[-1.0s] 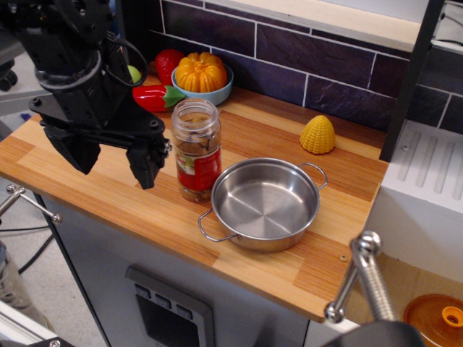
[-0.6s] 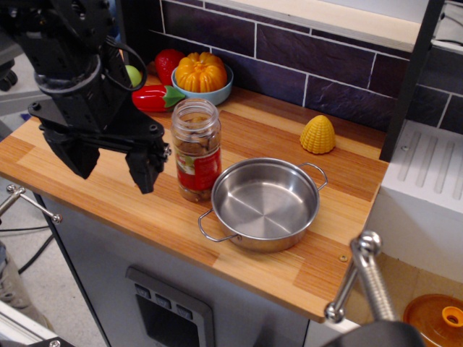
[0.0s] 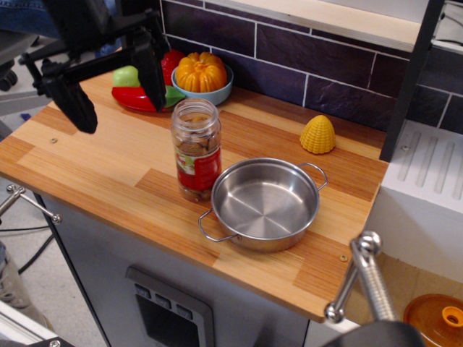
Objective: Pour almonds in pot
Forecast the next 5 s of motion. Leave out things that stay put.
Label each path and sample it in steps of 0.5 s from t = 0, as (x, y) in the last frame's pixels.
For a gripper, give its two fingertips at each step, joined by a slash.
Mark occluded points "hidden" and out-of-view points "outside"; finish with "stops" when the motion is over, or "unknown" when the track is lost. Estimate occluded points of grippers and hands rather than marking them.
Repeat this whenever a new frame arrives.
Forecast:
clear jar with red label: (197, 151) (197, 151) (197, 151) (199, 152) (202, 153) (207, 155) (230, 144) (242, 138) (254, 130) (264, 135) (266, 124)
steel pot with two handles: (265, 205) (265, 205) (265, 205) (267, 205) (268, 206) (273, 208) (284, 211) (292, 215) (295, 218) stops
brown almonds: (198, 160) (198, 160) (198, 160) (200, 160) (203, 161) (207, 163) (230, 151) (242, 144) (254, 132) (265, 136) (269, 130)
black two-finger gripper: (90, 131)/(160, 108) (104, 103)/(165, 81) (124, 104)/(175, 84) (146, 129)/(199, 108) (169, 155)/(223, 132) (181, 174)/(235, 153) (205, 160)/(258, 141) (219, 159)/(269, 136) (233, 158)/(278, 134) (240, 164)/(285, 140) (246, 148)/(291, 126)

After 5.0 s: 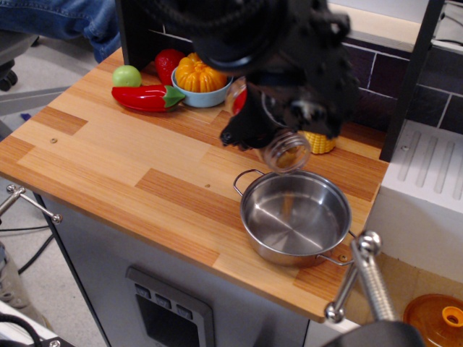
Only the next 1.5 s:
clear jar with red label: (266, 124) (284, 122) hidden (297, 119)
brown almonds: (269, 130) (288, 136) (298, 173) (301, 228)
black two-finger gripper: (246, 148)/(291, 126) (265, 145)/(309, 122) (275, 143)/(323, 133) (273, 134)/(321, 132)

